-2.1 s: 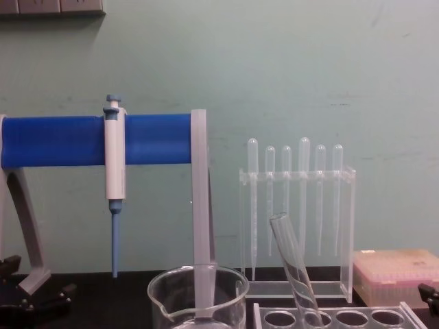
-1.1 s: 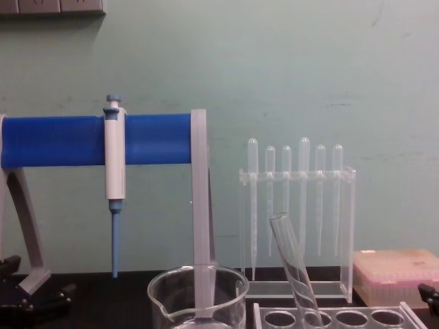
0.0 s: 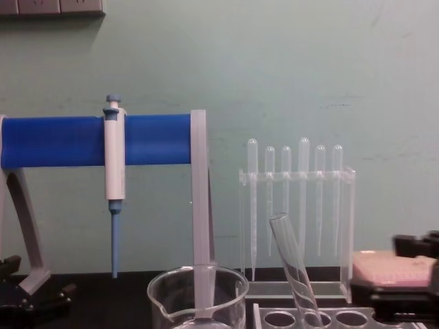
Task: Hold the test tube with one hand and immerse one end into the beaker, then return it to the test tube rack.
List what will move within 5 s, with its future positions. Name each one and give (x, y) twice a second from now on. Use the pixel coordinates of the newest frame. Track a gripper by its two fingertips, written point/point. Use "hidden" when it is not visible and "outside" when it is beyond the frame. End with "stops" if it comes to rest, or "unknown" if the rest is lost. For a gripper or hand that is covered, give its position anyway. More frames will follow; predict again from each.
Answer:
glass test tube: (305, 296) (305, 296) (305, 296) (306, 291) (315, 257) (325, 200) stops
robot's right gripper: (363, 293)/(404, 247) (288, 291)/(326, 245) (266, 277)/(297, 242) (268, 271)/(282, 257) (288, 209)/(298, 203) (300, 153)/(310, 149) stops

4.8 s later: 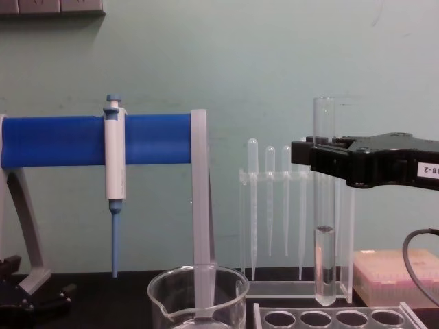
glass test tube: (324, 202) (324, 202) (324, 202) (324, 202) (324, 202) (294, 179) (224, 171) (207, 236) (199, 280) stops
robot's right gripper: (299, 154)/(309, 150) (299, 154)/(309, 150) (299, 154)/(309, 150) (299, 154)/(309, 150) (299, 154)/(309, 150) (272, 124)/(283, 120) (190, 120)/(203, 117) (171, 194)/(184, 189) (175, 237)/(187, 230) stops

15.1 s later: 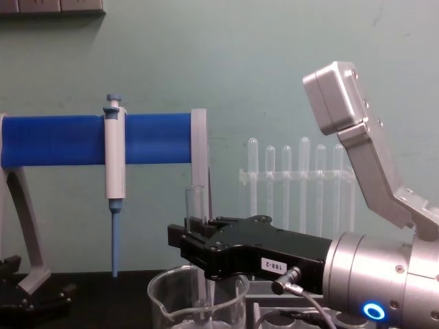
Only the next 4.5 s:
glass test tube: (200, 280) (200, 280) (194, 256) (194, 145) (289, 146) (302, 194) (315, 241) (316, 276) (311, 292) (307, 294)
robot's right gripper: (175, 235)/(187, 228) (175, 235)/(187, 228) (170, 214)/(182, 207) (167, 100)/(180, 95) (266, 99)/(279, 95) (301, 169)/(313, 165) (297, 198)/(309, 193) (291, 237)/(302, 231) (279, 260)/(298, 248) (368, 300)/(411, 273)

